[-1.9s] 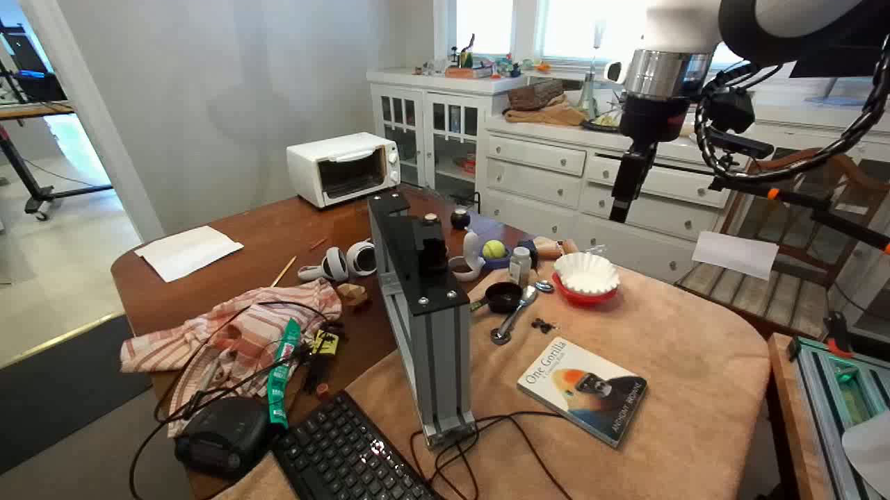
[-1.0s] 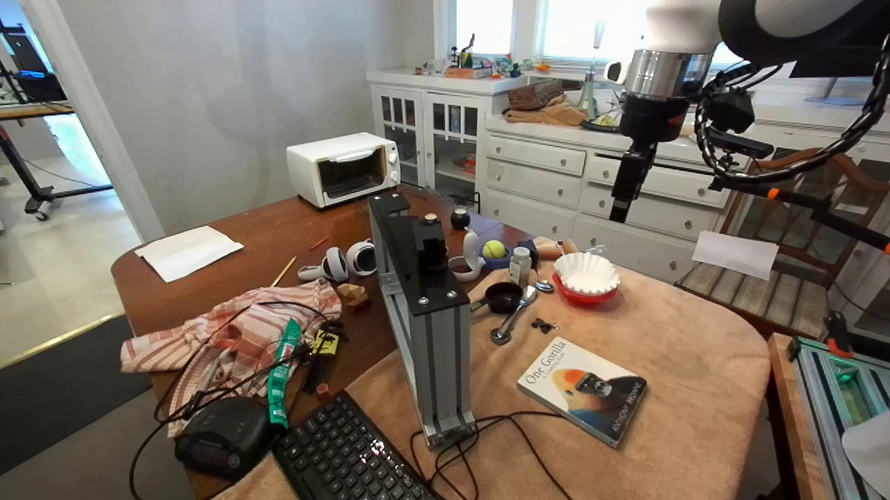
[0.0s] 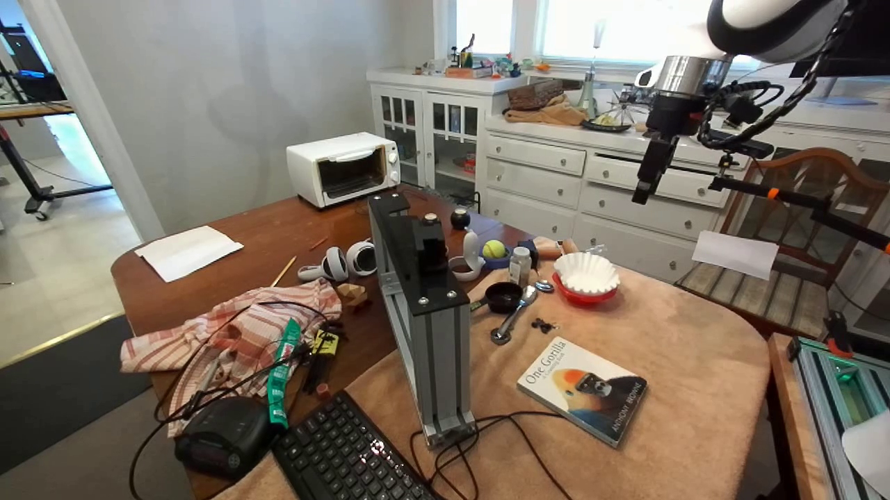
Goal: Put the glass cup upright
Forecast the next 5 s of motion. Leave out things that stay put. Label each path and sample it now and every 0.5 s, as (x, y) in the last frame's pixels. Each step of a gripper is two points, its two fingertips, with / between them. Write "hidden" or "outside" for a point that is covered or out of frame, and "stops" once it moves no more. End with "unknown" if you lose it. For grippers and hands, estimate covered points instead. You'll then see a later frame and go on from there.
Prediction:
gripper: (647, 194)/(639, 204) (657, 197)/(649, 203) (654, 198)/(645, 204) (649, 200)/(631, 205) (652, 221)/(628, 218) (645, 232)/(625, 220) (644, 231)/(624, 219) (652, 239)/(631, 229) (641, 244)/(619, 234) stops

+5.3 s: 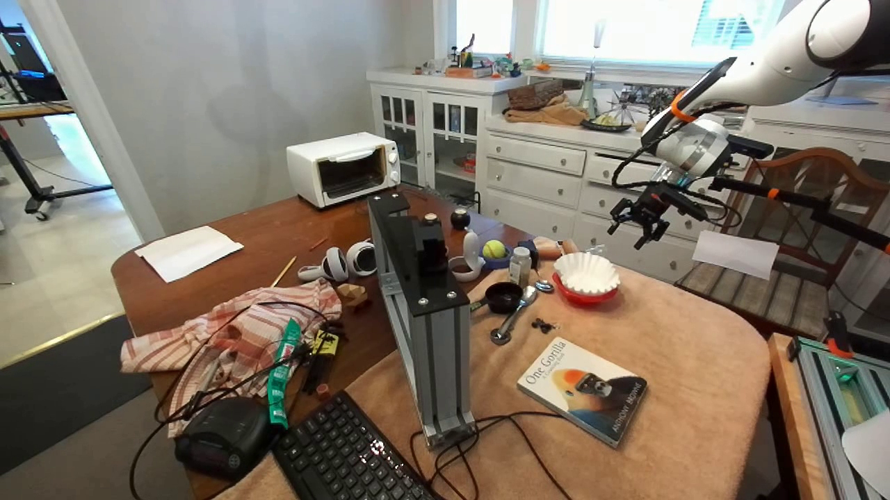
small clear glass cup: (595, 253) (595, 253) (595, 253) (595, 253) (595, 253) (595, 253) (596, 250) (598, 238) (601, 227) (591, 218) (572, 212)
gripper: (636, 248)/(611, 235) (628, 247)/(607, 231) (620, 250)/(600, 235) (620, 251)/(600, 236) (616, 253)/(596, 238) (609, 253)/(592, 238) (603, 254)/(589, 242) (594, 251)/(592, 249) (602, 244)/(600, 242) (595, 211)/(593, 210) (571, 210)/(570, 210)

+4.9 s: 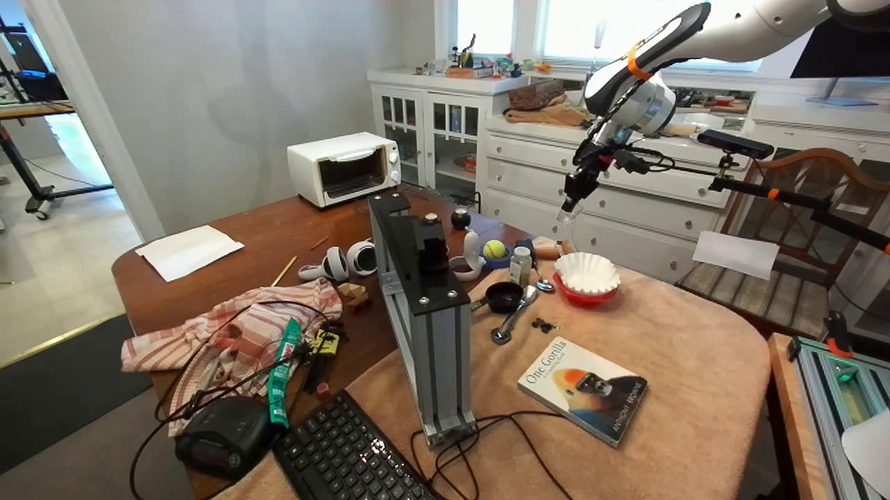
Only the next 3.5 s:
small clear glass cup: (567, 214) (564, 210) (541, 209) (522, 214) (510, 226) (510, 229) (509, 234) (508, 240)
gripper: (568, 211)/(567, 211) (573, 210)/(571, 210) (541, 204)/(539, 205) (523, 209)/(522, 211) (510, 224)/(510, 226) (512, 224)/(512, 226) (510, 231)/(510, 233) (509, 235)/(508, 238)

